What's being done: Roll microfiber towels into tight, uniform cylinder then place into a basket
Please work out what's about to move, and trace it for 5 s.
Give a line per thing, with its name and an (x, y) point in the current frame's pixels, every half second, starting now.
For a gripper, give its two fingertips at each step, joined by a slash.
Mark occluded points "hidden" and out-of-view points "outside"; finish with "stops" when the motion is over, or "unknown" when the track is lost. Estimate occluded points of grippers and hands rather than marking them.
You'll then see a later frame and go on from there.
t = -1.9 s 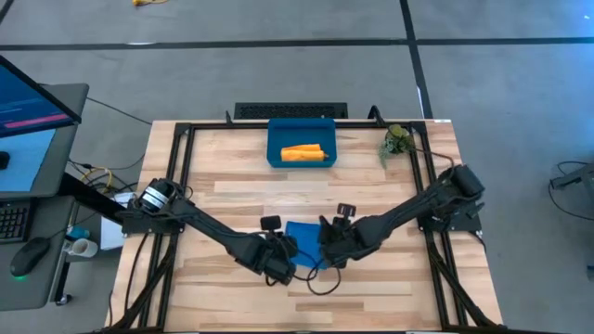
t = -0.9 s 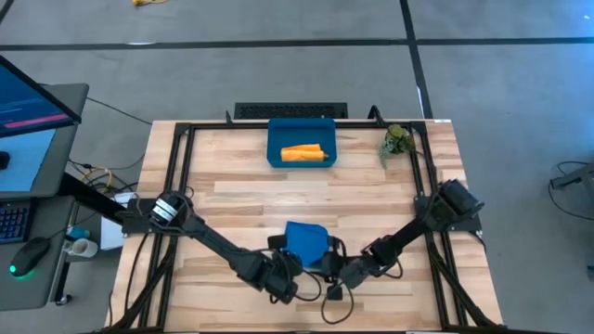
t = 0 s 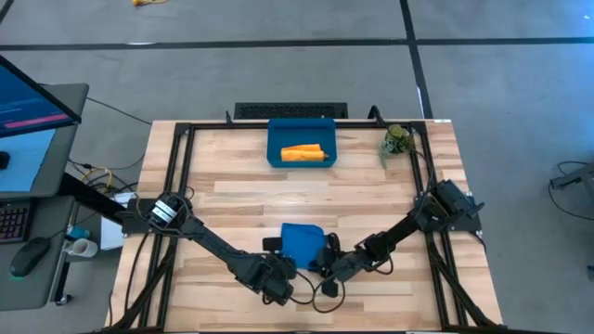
blue microfiber towel: (304, 246) (306, 246) (307, 247) (307, 247) (307, 247) (307, 247) (307, 247) (307, 257) (308, 267) stops
robot's left gripper: (284, 262)/(284, 267) (278, 258)/(279, 263) (281, 259)/(281, 264) (282, 253)/(282, 260) (289, 255)/(288, 266) (291, 256)/(289, 267) (290, 254)/(287, 264) (287, 260)/(287, 263) (278, 284)/(277, 286) (284, 277)/(284, 277) (287, 279)/(287, 280)
robot's right gripper: (309, 270)/(310, 264) (318, 277)/(317, 270) (329, 274)/(328, 266) (330, 261)/(329, 251) (328, 279)/(324, 265) (319, 280)/(317, 268) (321, 272)/(321, 261) (320, 269)/(320, 265) (325, 289)/(325, 288) (322, 283)/(322, 283) (323, 282)/(323, 281)

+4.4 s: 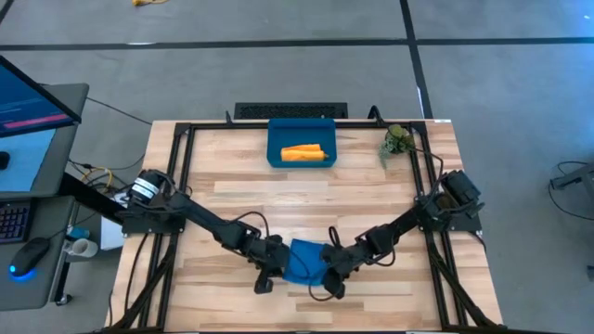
robot's left gripper: (283, 277)/(283, 278) (284, 280)/(284, 281) (294, 280)/(292, 284) (295, 277)/(290, 287) (294, 278)/(293, 279) (290, 296)/(290, 297) (286, 298)/(285, 299) (293, 301)/(292, 303) (307, 299)/(306, 301) (307, 278)/(307, 280) (304, 271)/(304, 273)
robot's right gripper: (321, 283)/(321, 282) (323, 282)/(323, 281) (323, 282)/(323, 281) (323, 282)/(323, 281) (327, 288)/(327, 288) (330, 292)/(330, 291) (333, 284)/(334, 283) (332, 282)/(333, 282) (331, 282)/(332, 281) (330, 283)/(331, 282) (326, 287)/(329, 283)

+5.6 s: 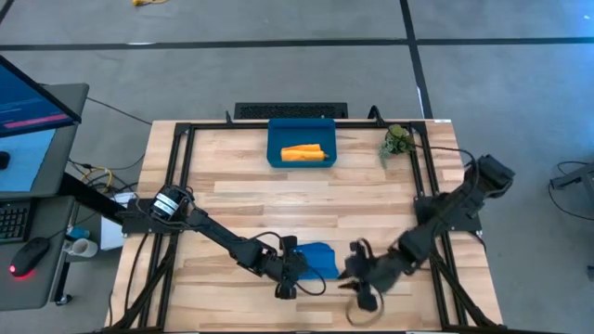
blue microfiber towel: (315, 262) (315, 262) (315, 262) (313, 258) (310, 253) (309, 250) stops
robot's left gripper: (303, 267)/(303, 269) (303, 267)/(303, 269) (303, 267)/(303, 269) (303, 266)/(303, 269) (300, 261)/(300, 263) (300, 266)/(300, 269) (299, 261)/(299, 264) (301, 255)/(301, 257) stops
robot's right gripper: (339, 288)/(338, 279) (328, 293)/(326, 285) (326, 286)/(325, 279) (326, 271)/(326, 265) (323, 268)/(326, 262) (318, 265)/(321, 260) (320, 269)/(323, 264) (321, 268)/(323, 263) (320, 271)/(322, 265) (334, 268)/(334, 260) (328, 283)/(326, 275)

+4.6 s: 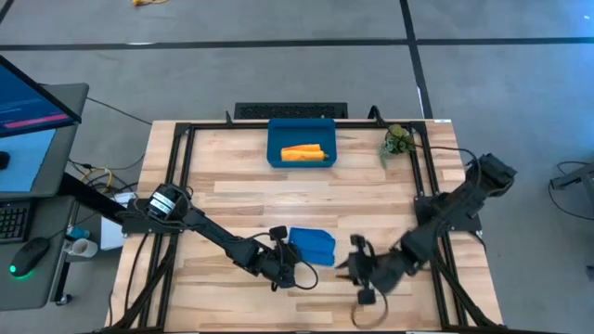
blue microfiber towel: (312, 247) (312, 247) (312, 246) (311, 243) (309, 241) (305, 247) (304, 257) (305, 258) (308, 262) stops
robot's left gripper: (298, 252)/(298, 254) (297, 252)/(298, 254) (297, 252)/(298, 254) (297, 252)/(298, 254) (295, 255)/(296, 257) (290, 253)/(290, 255) (289, 262)/(288, 271) (291, 268)/(288, 279) (288, 259)/(288, 267) (289, 279)/(289, 280) (281, 278)/(281, 278)
robot's right gripper: (336, 275)/(335, 266) (325, 280)/(324, 271) (326, 275)/(324, 261) (326, 264)/(326, 251) (325, 254)/(327, 246) (322, 262)/(322, 261) (319, 267)/(319, 266) (318, 267)/(319, 265) (321, 272)/(321, 272) (327, 282)/(327, 281) (326, 281)/(326, 280)

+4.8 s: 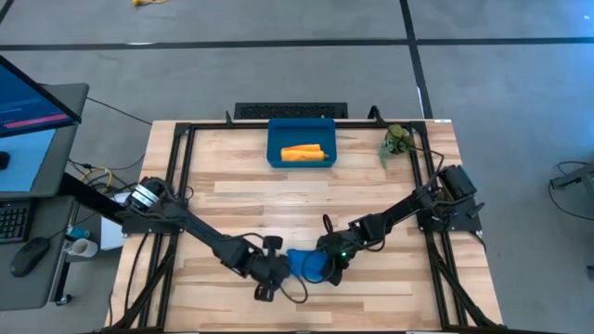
robot's left gripper: (283, 273)/(282, 273) (280, 283)/(280, 283) (296, 288)/(296, 288) (304, 280)/(304, 280) (303, 276)/(303, 276) (300, 270)/(300, 270) (296, 267)/(296, 267) stops
robot's right gripper: (325, 280)/(326, 279) (325, 280)/(325, 279) (324, 279)/(325, 278) (325, 279)/(325, 278) (325, 279)/(326, 278) (324, 279)/(325, 278) (322, 279)/(324, 277) (326, 282)/(328, 278) (336, 273)/(336, 265) (329, 295)/(327, 286) (323, 281)/(321, 273)

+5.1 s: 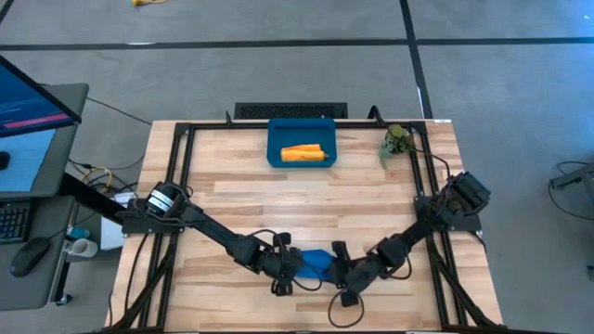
blue microfiber towel: (315, 264) (314, 262) (315, 263) (315, 263) (313, 261) (312, 258) (309, 256) (302, 256) (300, 251) stops
robot's left gripper: (295, 265)/(295, 265) (295, 264)/(295, 265) (295, 265)/(295, 265) (295, 265)/(295, 265) (295, 265)/(295, 265) (295, 265)/(295, 265) (296, 265)/(296, 265) (288, 262)/(288, 262) (288, 267)/(287, 277) (287, 257)/(286, 269) (288, 258)/(287, 269)
robot's right gripper: (323, 282)/(321, 274) (326, 275)/(326, 267) (329, 272)/(328, 264) (327, 283)/(326, 276) (323, 277)/(323, 270) (319, 268)/(320, 261) (319, 264)/(321, 258) (311, 264)/(314, 259) (309, 258)/(312, 253) stops

